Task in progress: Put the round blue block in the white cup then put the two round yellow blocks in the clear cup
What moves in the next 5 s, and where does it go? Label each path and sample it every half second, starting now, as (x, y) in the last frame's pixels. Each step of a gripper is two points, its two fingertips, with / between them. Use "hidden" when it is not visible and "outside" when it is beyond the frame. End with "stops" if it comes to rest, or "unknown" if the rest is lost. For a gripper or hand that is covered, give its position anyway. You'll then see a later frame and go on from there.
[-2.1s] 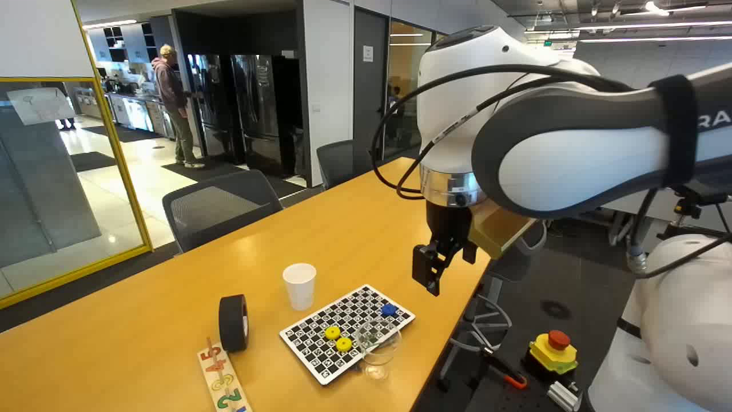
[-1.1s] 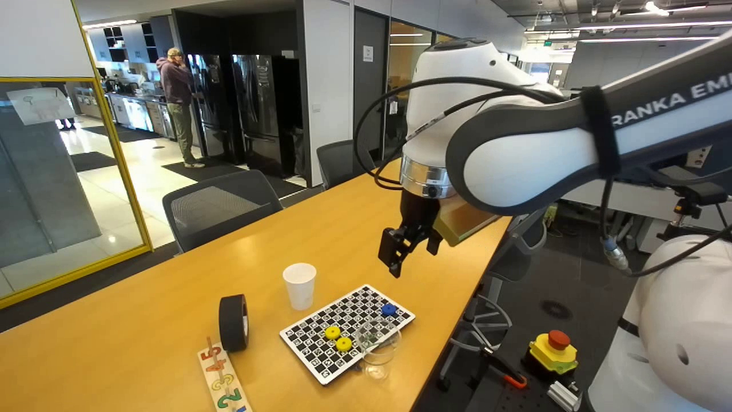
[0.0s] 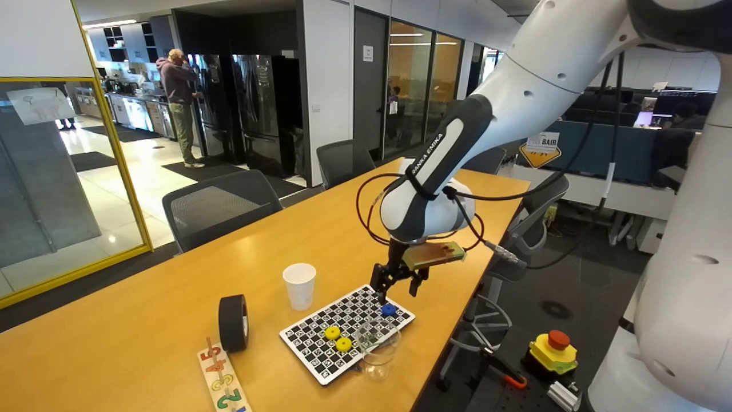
round blue block: (389, 310) (389, 310) (389, 310) (389, 310) (389, 309) (381, 302) (360, 284) (328, 266) (302, 265) hidden hidden
gripper: (411, 295)/(383, 303) (404, 300)/(377, 309) (403, 302)/(375, 310) (402, 304)/(375, 312) (397, 307)/(381, 312) (394, 306)/(381, 310) (367, 280)/(354, 284) (331, 259)/(318, 262) (308, 263)/(295, 266) (310, 265)/(286, 272) (317, 274)/(289, 285)

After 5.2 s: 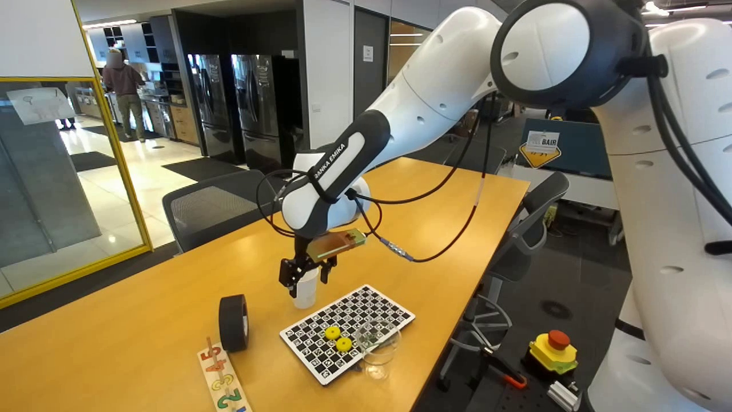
round yellow block: (332, 333) (332, 333) (332, 333) (332, 333) (332, 333) (333, 331) (332, 315) (345, 303) (362, 309) (375, 322) (385, 340)
gripper: (323, 282)/(295, 295) (339, 302)/(312, 319) (344, 322)/(318, 343) (346, 323)/(320, 343) (346, 322)/(322, 340) (338, 328)/(326, 337) (336, 313)/(324, 321) (349, 293)/(337, 302) (372, 305)/(361, 315) (385, 318)/(374, 328) (389, 330)/(379, 340)

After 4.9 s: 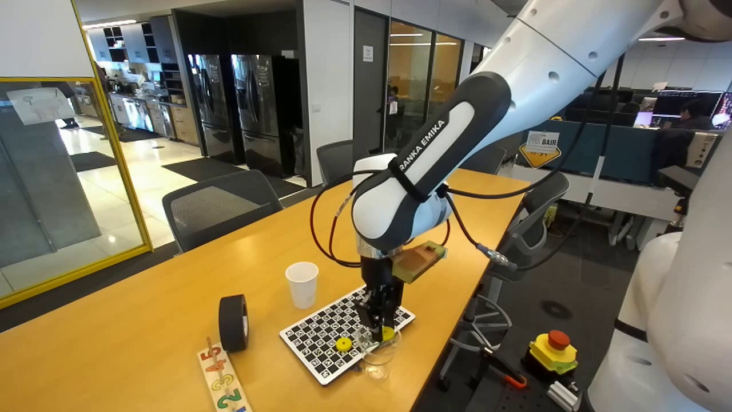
round yellow block: (385, 333) (379, 364) stops
round yellow block: (344, 344) (344, 344) (344, 344) (344, 344) (344, 344) (344, 344) (344, 344) (345, 342) (344, 337) (334, 313) (351, 312)
gripper: (389, 329)/(379, 339) (388, 319)/(368, 339) (368, 298)/(345, 319) (364, 304)/(341, 328) (359, 315)/(336, 339) (351, 326)/(329, 350) (351, 331)/(329, 354) (352, 332)/(332, 352) (349, 336)/(339, 346) (336, 310)/(325, 319) (353, 301)/(342, 311)

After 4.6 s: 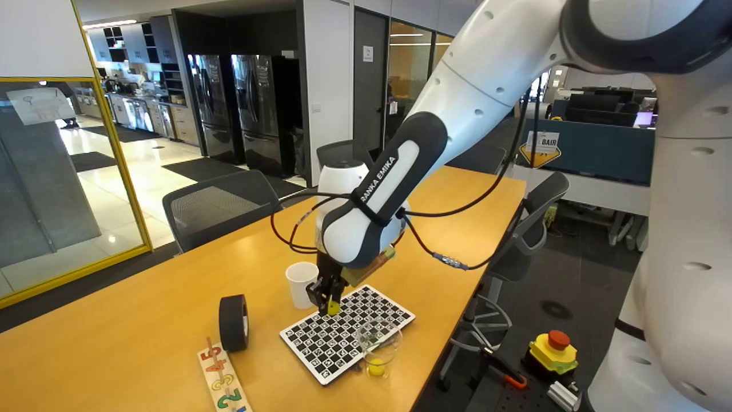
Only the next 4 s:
round yellow block: (332, 308) (356, 313) (369, 323) (375, 337) (374, 372) stops
gripper: (335, 302)/(324, 312) (358, 304)/(348, 314) (374, 320)/(364, 330) (378, 328)/(368, 339) (383, 316)/(362, 336) (391, 283)/(366, 303) (424, 250)/(405, 275) (491, 237)/(479, 259) (508, 230)/(490, 246)

